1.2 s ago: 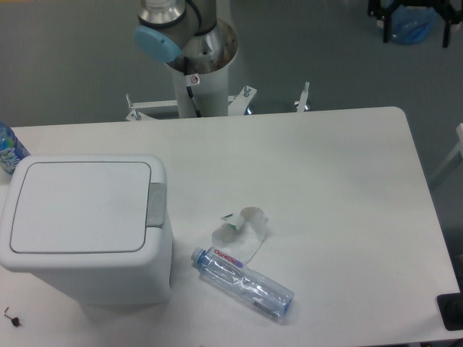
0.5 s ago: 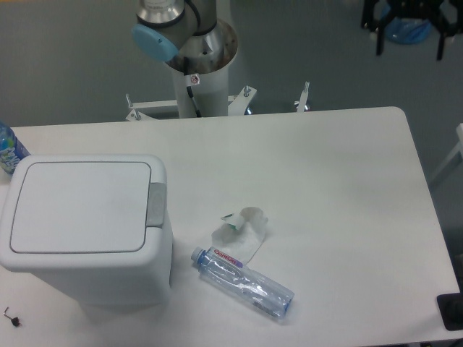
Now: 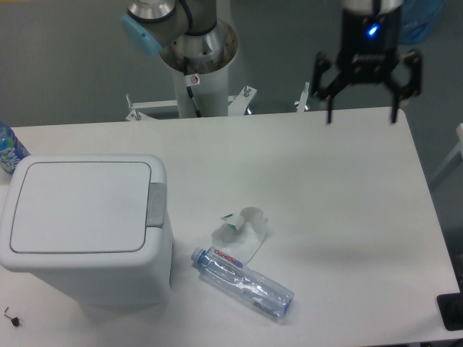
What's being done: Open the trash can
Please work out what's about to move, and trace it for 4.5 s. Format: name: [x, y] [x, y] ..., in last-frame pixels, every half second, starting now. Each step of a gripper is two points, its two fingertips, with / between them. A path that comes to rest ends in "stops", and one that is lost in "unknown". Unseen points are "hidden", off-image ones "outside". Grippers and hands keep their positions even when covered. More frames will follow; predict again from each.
white trash can lid: [81, 207] [81, 207] [81, 207] [81, 207] [81, 207] [81, 207] [81, 207] [57, 198] [21, 184] [13, 181]
gripper: [390, 124]/[331, 125] [322, 161]/[268, 167] [261, 187]/[208, 189] [237, 197]/[182, 199] [218, 201]/[164, 202] [218, 203]/[164, 204] [218, 204]/[165, 205] [218, 205]/[164, 206] [225, 201]/[166, 200] [316, 164]/[258, 164]

